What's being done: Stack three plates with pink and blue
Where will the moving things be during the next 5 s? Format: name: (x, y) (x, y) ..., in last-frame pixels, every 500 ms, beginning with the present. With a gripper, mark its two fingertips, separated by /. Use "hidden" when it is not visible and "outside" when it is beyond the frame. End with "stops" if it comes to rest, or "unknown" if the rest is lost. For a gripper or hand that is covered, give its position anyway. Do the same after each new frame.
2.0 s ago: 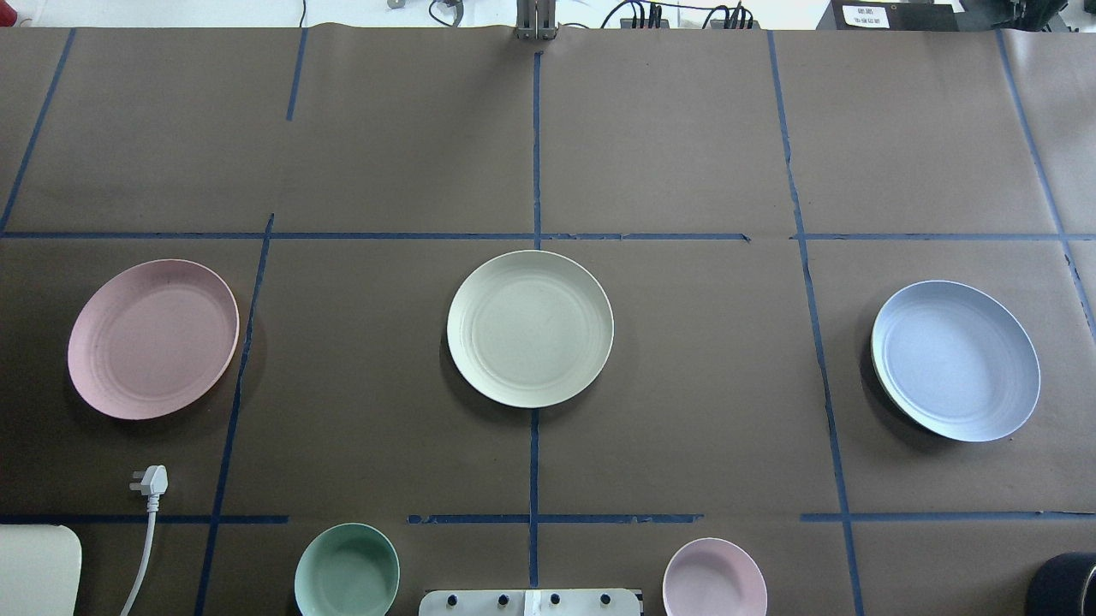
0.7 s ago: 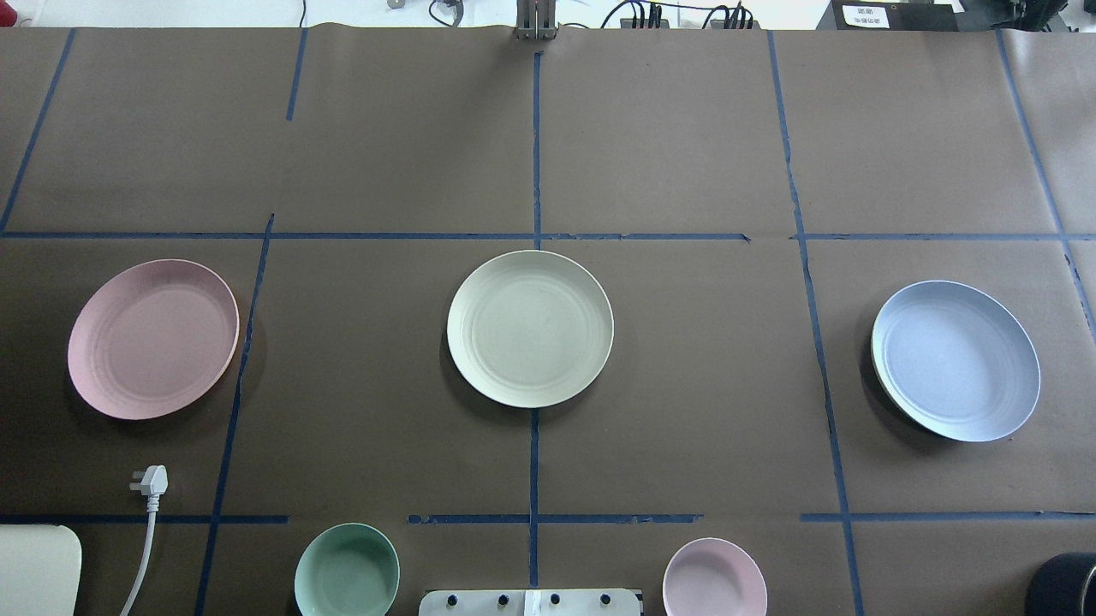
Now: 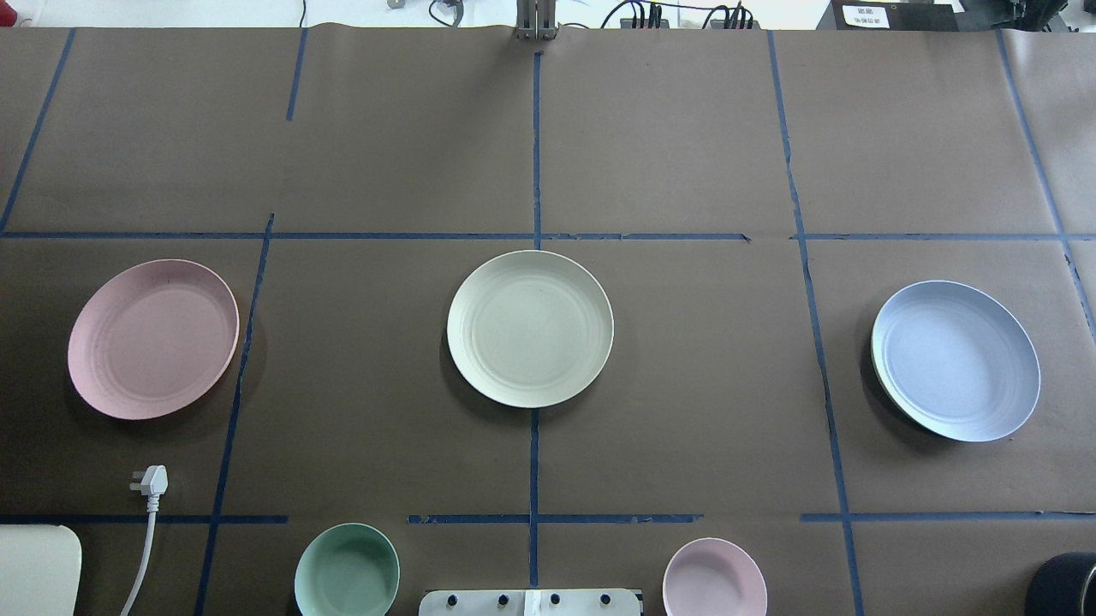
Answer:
pink plate: (154, 339) (154, 339) (154, 339) (154, 339) (154, 339) (154, 339) (145, 331) (132, 320) (120, 309) (181, 233) (342, 233)
robot's left gripper: outside outside outside outside outside/(54, 302) (35, 340)/(94, 329) (60, 342)/(93, 335) (77, 349)/(80, 348) (29, 333)/(32, 332) (92, 255)/(94, 254) (254, 262)/(257, 260)

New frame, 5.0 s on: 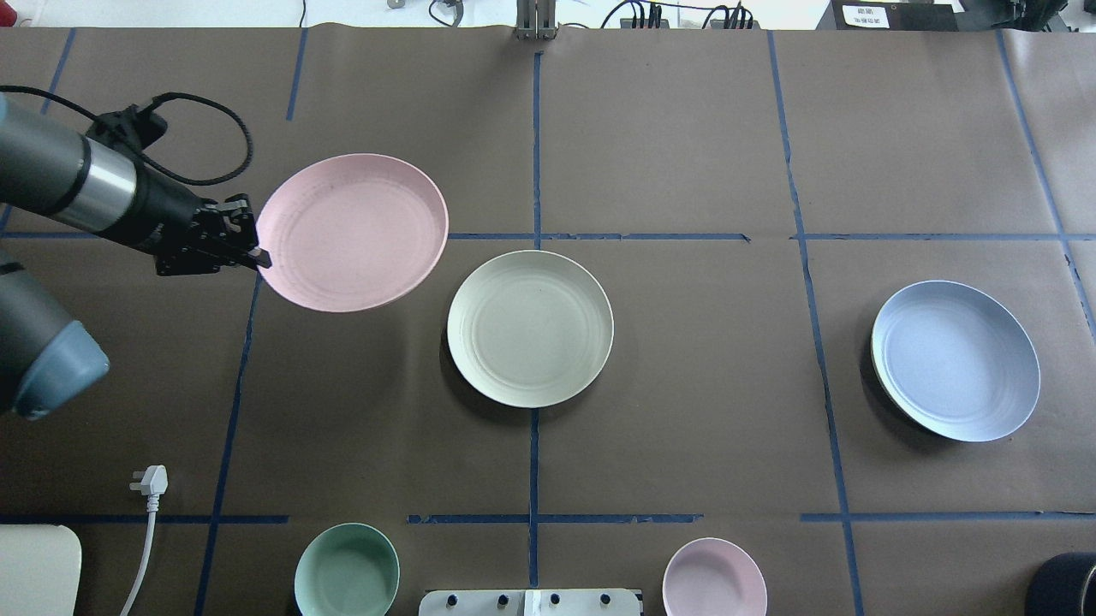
pink plate: (353, 233) (464, 283) (522, 321) (525, 323) stops
blue plate: (956, 361) (956, 361) (956, 361) (956, 361) (956, 361) (956, 361) (956, 361) (956, 361) (956, 361) (924, 320) (889, 273)
robot's left gripper: (264, 264)/(266, 262) (393, 327)/(395, 326) (442, 354)/(445, 353) (451, 355)/(454, 353) (430, 359)/(476, 333) (374, 328)/(437, 290) (304, 307)/(376, 273) (282, 303)/(356, 269) (277, 302)/(351, 268) (273, 304)/(347, 270) (208, 293)/(286, 267)
robot's right gripper: outside outside outside outside outside outside (1031, 328)/(1090, 331) (1004, 352)/(1059, 356) (1012, 361)/(1039, 362) (1025, 355)/(1029, 356) (1019, 308)/(1022, 308)

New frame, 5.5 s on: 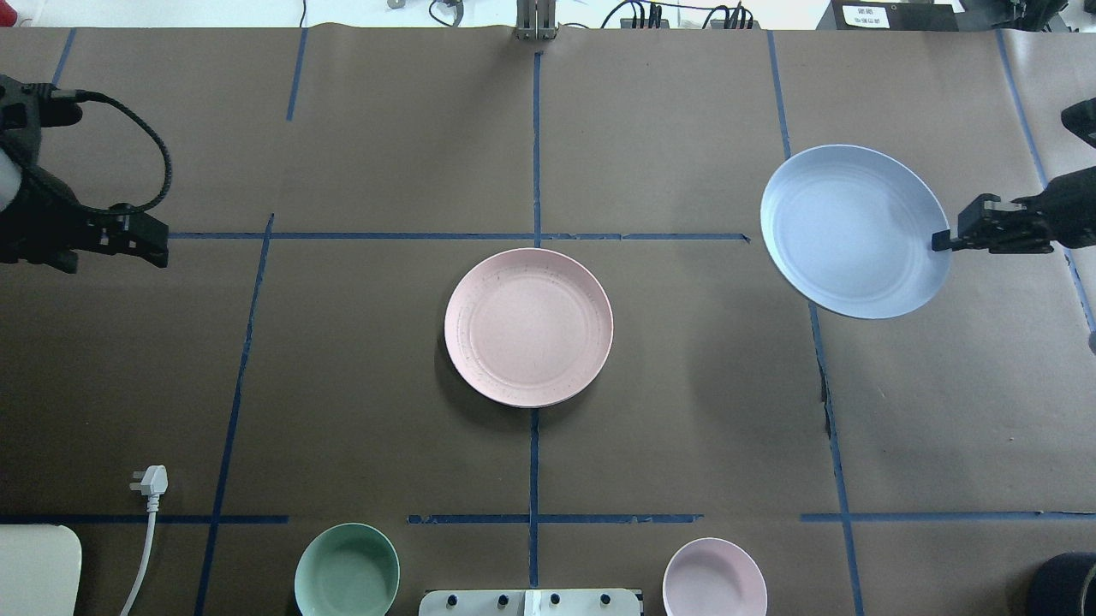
blue plate: (856, 231) (707, 217) (571, 270) (554, 292) (536, 314) (528, 325) stops
robot's left gripper: (78, 263)/(162, 258) outside/(45, 242) outside outside outside outside outside outside outside outside outside
robot's right gripper: (932, 243)/(935, 244) (786, 232)/(789, 233) (652, 284)/(655, 285) (603, 328)/(606, 329) (602, 329)/(612, 331) (605, 298)/(655, 311) (722, 255)/(786, 256) (912, 231)/(974, 215) (1088, 257)/outside outside outside

